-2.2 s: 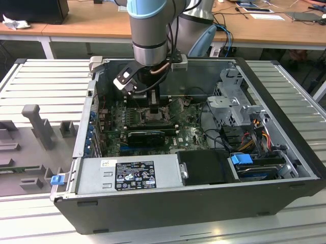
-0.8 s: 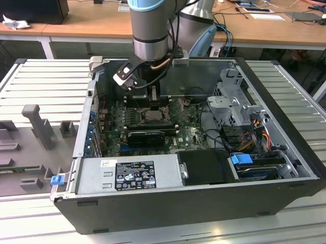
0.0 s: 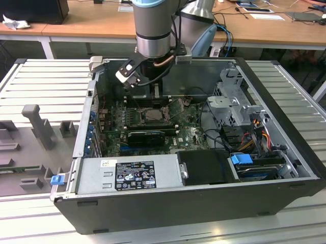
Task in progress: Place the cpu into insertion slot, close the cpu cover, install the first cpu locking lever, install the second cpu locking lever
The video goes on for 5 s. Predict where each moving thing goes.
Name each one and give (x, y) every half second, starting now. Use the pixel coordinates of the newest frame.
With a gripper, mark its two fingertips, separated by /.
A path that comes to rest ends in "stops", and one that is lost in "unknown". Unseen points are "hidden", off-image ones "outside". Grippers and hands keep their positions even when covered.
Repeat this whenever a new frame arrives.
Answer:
gripper: (157, 109)/(157, 108) (159, 108)/(159, 108) (160, 108)/(160, 108) (163, 107)/(163, 107) (166, 100)/(166, 100) (172, 100)/(172, 100) (175, 101)/(175, 101) (179, 102)/(179, 102) (182, 103)/(182, 103) (186, 103)/(186, 103) (190, 104)/(190, 104)

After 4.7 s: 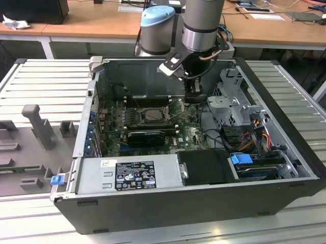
metal CPU socket cover: (175, 109) (175, 109) (175, 109) (175, 109) (174, 108) (173, 108) (173, 108) (172, 107) (169, 107) (166, 106) (162, 108)
gripper: (188, 103)/(188, 103) (190, 105)/(190, 105) (189, 106)/(189, 106) (188, 106)/(188, 105) (187, 105)/(187, 105) (185, 105)/(185, 105) (184, 105)/(183, 105) (183, 105)/(183, 105) (177, 105)/(177, 105) (169, 106)/(169, 106) (166, 109)/(166, 109)

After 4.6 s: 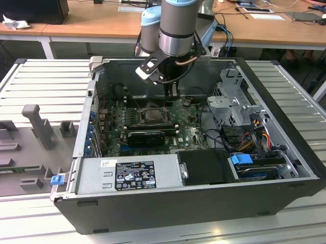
metal CPU socket cover: (165, 106) (162, 109) (158, 111) (156, 113) stops
gripper: (168, 107)/(168, 107) (165, 110)/(165, 109) (162, 111)/(162, 110) (159, 111)/(159, 111) (157, 111)/(157, 111) (155, 111)/(155, 111) (154, 111)/(154, 111) (153, 110)/(153, 110) (153, 103)/(153, 103) (154, 97)/(154, 97) (153, 97)/(153, 97)

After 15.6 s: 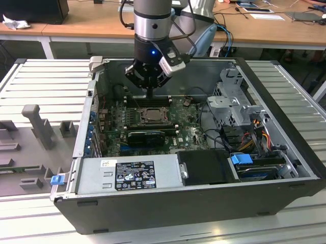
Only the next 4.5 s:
gripper: (149, 99)/(149, 99) (149, 99)/(149, 99) (149, 99)/(149, 99) (149, 99)/(148, 99) (140, 100)/(140, 100) (140, 100)/(140, 100) (136, 101)/(135, 101) (130, 101)/(130, 101) (128, 100)/(127, 100) (127, 99)/(127, 99)

